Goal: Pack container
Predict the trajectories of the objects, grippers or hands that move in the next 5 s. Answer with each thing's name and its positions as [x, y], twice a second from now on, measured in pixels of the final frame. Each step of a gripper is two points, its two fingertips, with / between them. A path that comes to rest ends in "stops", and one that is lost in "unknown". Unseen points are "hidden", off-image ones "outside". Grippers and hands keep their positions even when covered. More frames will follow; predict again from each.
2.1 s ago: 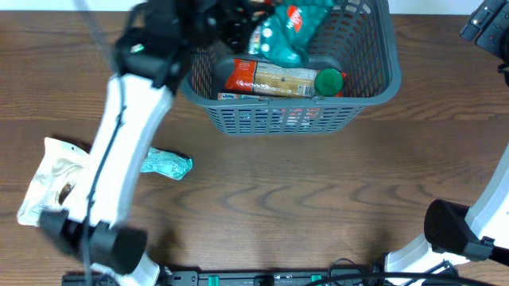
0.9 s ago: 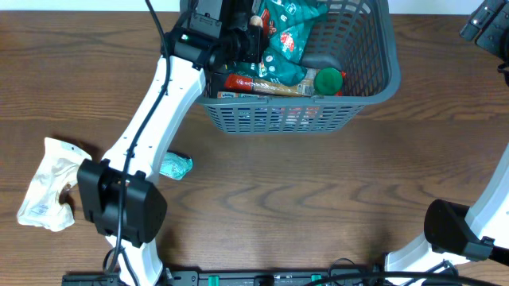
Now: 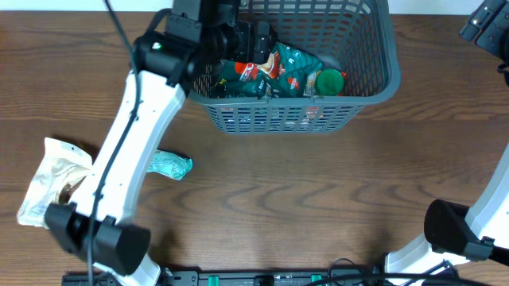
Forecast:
small teal packet: [166, 164] [166, 164] [166, 164] [166, 164] [166, 164] [166, 163] [165, 162] [164, 161] [176, 93] [205, 26] [280, 43]
robot's left gripper: [232, 27]/[273, 34] [115, 86]/[165, 62] [122, 147]/[151, 107] [152, 171]/[175, 136] [157, 177]/[178, 143] [158, 183]/[177, 150] [161, 192]/[178, 162] [171, 162]/[173, 160] [131, 62]/[133, 60] [219, 36]/[222, 37] [274, 53]/[282, 57]

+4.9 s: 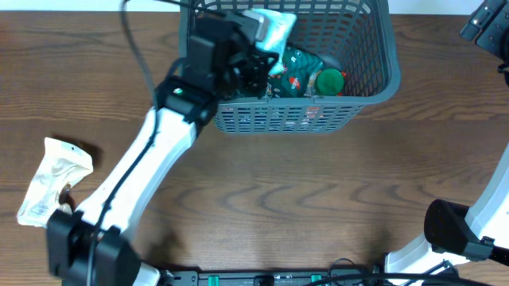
small teal packet: [274, 36] [305, 72] stops
white pouch: [54, 184] [54, 184] hidden [54, 184] [54, 184] [54, 184] [54, 184] [54, 184] [54, 184] [53, 154] [51, 105]
robot's left gripper: [273, 54]/[276, 55] [258, 40]/[295, 54] [71, 53]/[127, 37] outside/[57, 114] [3, 146]/[61, 142] [49, 167]/[93, 167] [39, 179]/[82, 174] [21, 192]/[66, 186] [31, 195]/[71, 190] [44, 198]/[79, 193] [60, 179]/[65, 179]

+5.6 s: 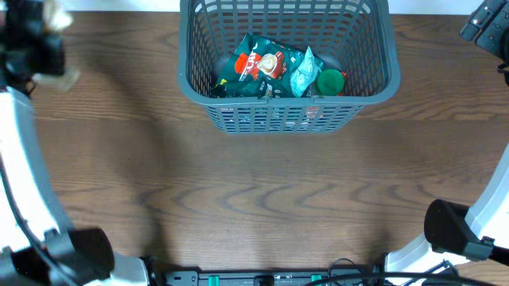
white pouch: [49, 46] [204, 18] [274, 32] [298, 50] stops
robot's left gripper: [53, 36]/[60, 37] outside [268, 3]/[286, 22] outside/[278, 19] outside [55, 14]/[116, 3] [61, 31]/[120, 21] stops
robot's right gripper: [482, 19]/outside [482, 19]/outside [482, 19]/outside [482, 19]/outside [482, 19]/outside [482, 19]/outside [482, 19]/outside [458, 19]/outside [441, 106]/[503, 114] [373, 137]/[425, 129] [352, 154]/[396, 146]

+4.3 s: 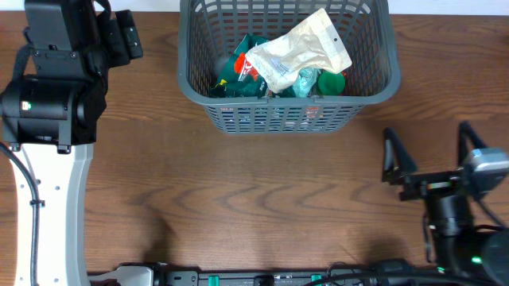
robot's left gripper: [60, 31]/[119, 21] [60, 31]/[119, 21] [60, 31]/[119, 21] [60, 31]/[119, 21] [60, 31]/[119, 21] [59, 31]/[118, 20] outside/[55, 76] [67, 176]/[113, 155] [94, 175]/[135, 158] stops
robot's right gripper: [393, 128]/[449, 122] [359, 149]/[405, 141] [348, 157]/[391, 150] [343, 162]/[383, 156] stops

